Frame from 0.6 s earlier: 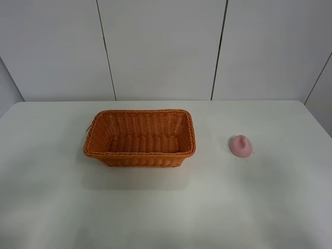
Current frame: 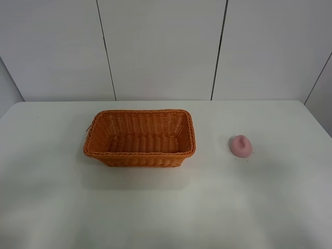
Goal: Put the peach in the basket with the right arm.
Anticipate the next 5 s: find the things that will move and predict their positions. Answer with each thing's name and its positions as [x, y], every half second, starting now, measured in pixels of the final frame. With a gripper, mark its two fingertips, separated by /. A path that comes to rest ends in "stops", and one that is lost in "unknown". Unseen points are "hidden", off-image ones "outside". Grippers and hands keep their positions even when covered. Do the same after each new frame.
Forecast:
pink peach: [241, 146] [241, 146] [241, 146] [241, 146] [241, 146] [243, 135] [252, 84] [210, 101] [169, 119] [144, 133] [141, 141]
black robot gripper: outside outside [244, 132]/[278, 130] [230, 139]/[259, 136] [228, 150]/[254, 148] [240, 137]/[245, 133] [248, 86]/[252, 81] [207, 103]/[211, 99] [167, 120]/[170, 116] [140, 129]/[150, 122] [131, 127]/[157, 114]

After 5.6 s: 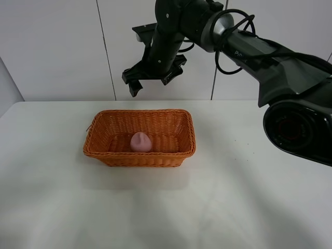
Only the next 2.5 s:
black robot gripper: [133, 96]/[165, 85] [175, 88]/[205, 80] [216, 80]/[246, 76] outside outside outside

